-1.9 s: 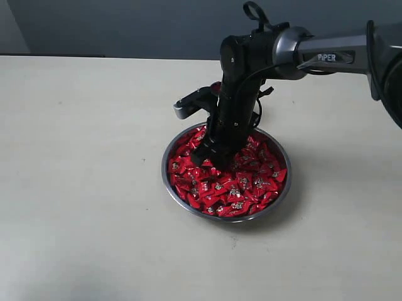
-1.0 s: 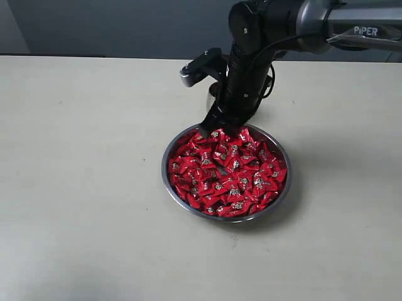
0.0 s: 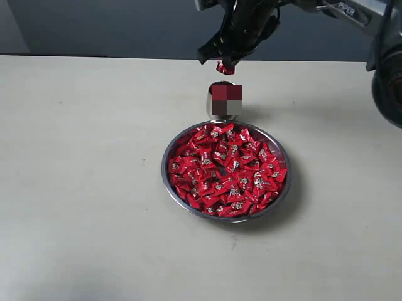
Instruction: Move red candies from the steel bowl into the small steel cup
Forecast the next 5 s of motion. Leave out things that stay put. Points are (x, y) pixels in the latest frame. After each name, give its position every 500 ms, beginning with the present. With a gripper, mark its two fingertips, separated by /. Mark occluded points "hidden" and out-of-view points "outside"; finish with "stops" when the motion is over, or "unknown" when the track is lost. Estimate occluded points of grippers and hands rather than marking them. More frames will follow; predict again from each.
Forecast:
red wrapped candy: (225, 68) (223, 85) (224, 88) (224, 90) (224, 90) (224, 90) hidden hidden hidden hidden hidden
robot's right gripper: (228, 65)/(228, 65) (224, 80)/(224, 80) (217, 82)/(230, 76) (228, 70)/(228, 70) (249, 108)/(249, 108) (217, 147)/(217, 147) (206, 153)/(206, 153) (199, 170)/(218, 164) (193, 148)/(210, 142) (192, 169)/(208, 161) (190, 169)/(205, 160)

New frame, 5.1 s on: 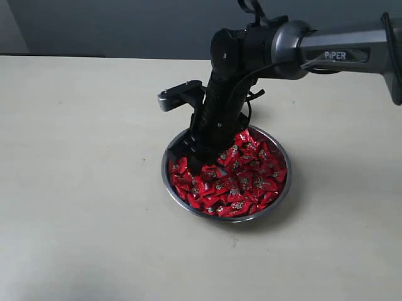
red wrapped candy: (190, 164) hidden hidden hidden (204, 145) (225, 88) (234, 68) (228, 83) (228, 87) (227, 91) (227, 91)
robot's right gripper: (191, 173)/(206, 163) (191, 172)/(205, 163) (188, 175)/(202, 166) (194, 176)/(199, 172) (198, 163)/(198, 163) (223, 92)/(223, 92) (230, 65)/(231, 65) (228, 77)/(229, 77) (226, 89)/(226, 89) (224, 89)/(228, 88) (219, 86)/(231, 82)

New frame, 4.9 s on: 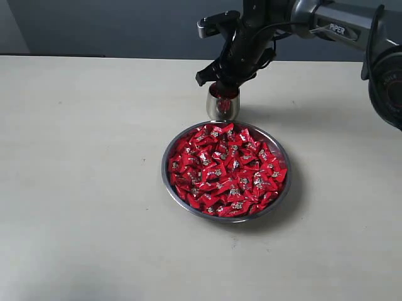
red wrapped candy: (187, 150) (187, 150) (187, 150) (187, 150) (187, 150) (187, 150) (187, 150) (187, 150) (186, 151) (186, 152) (193, 131)
robot's right gripper: (219, 92)/(232, 87) (217, 70)/(230, 65) (225, 44)/(225, 44) (237, 119)/(237, 119) (213, 135)/(223, 133) (188, 132)/(198, 128) (185, 143)/(194, 138) (184, 149)/(192, 144) (182, 149)/(190, 144) (186, 148)/(186, 148) (190, 125)/(190, 125)

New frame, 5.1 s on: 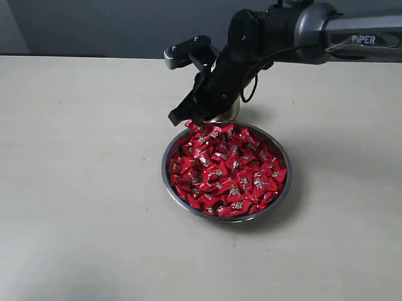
red wrapped candy: (195, 126) (204, 107) (212, 87) (221, 91) stops
robot's right gripper: (196, 119)/(196, 119) (232, 40)/(232, 40) (218, 74)/(219, 74) (224, 85)/(224, 85) (225, 85)/(225, 85) (218, 85)/(231, 83) (217, 69)/(231, 67) (224, 46)/(230, 45) (234, 29)/(234, 29) (285, 31)/(285, 31) (333, 62)/(333, 62)

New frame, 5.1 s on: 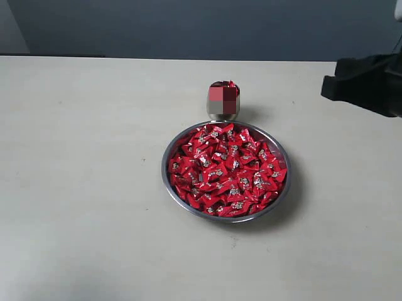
robot's right gripper: (341, 65)/(341, 65) (371, 57)/(371, 57) outside outside outside outside outside stops

